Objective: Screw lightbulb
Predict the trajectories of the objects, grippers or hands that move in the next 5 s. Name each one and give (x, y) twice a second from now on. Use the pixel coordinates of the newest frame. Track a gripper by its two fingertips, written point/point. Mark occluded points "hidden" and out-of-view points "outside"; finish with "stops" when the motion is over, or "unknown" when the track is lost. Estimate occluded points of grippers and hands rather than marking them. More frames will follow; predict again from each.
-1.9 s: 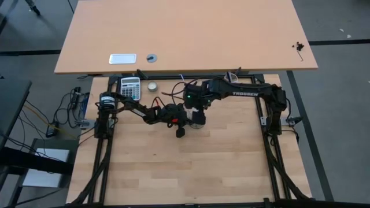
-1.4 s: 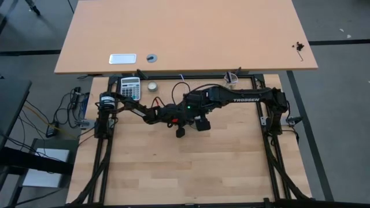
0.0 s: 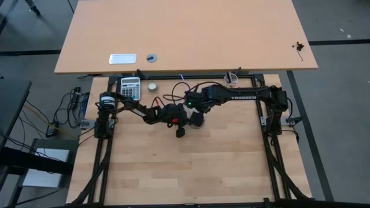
robot's right gripper: (196, 118)/(200, 109) (196, 118)/(194, 105) (197, 119)/(195, 109) (192, 117)/(196, 109) (197, 118)/(193, 107) (199, 119)/(197, 109) (195, 118)/(200, 110) (194, 119)/(193, 106) (198, 118)/(194, 108) (195, 117)/(198, 110) (193, 117)/(194, 107)

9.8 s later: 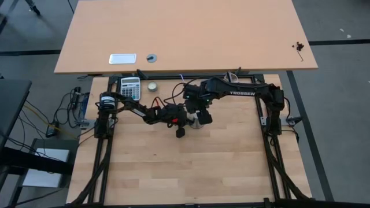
robot's right gripper: (198, 117)/(196, 109) (194, 115)/(197, 109) (199, 116)/(196, 108) (197, 116)/(197, 109) (194, 114)/(197, 108) (198, 112)/(199, 106) (204, 112)/(204, 112) (205, 112)/(205, 112) (208, 115)/(208, 115) (210, 120)/(210, 120) (211, 122)/(211, 122)

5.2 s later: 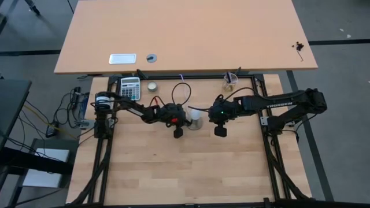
robot's left gripper: (191, 123)/(191, 124) (189, 123)/(189, 123) (189, 122)/(189, 122) (189, 122)/(189, 122) (186, 121)/(186, 121) (180, 117)/(180, 117) (177, 117)/(177, 117) (178, 116)/(178, 116) (183, 116)/(183, 116) (187, 118)/(187, 118) (187, 118)/(187, 118)
robot's right gripper: (210, 122)/(210, 121) (206, 121)/(206, 120) (206, 121)/(206, 120) (206, 122)/(206, 122) (204, 121)/(204, 121) (204, 123)/(204, 123) (203, 124)/(204, 123) (204, 124)/(204, 124) (203, 123)/(203, 123) (202, 123)/(202, 122) (197, 118)/(198, 117)

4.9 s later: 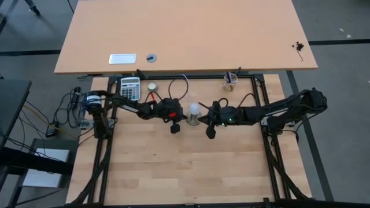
robot's right gripper: (198, 119)/(198, 119) (198, 106)/(200, 102) (194, 109)/(199, 101) (192, 110)/(198, 100) (193, 111)/(198, 102) (192, 112)/(196, 104) (196, 114)/(195, 105) (196, 108)/(203, 101) (192, 108)/(201, 102) (192, 110)/(200, 105) (195, 111)/(195, 103)

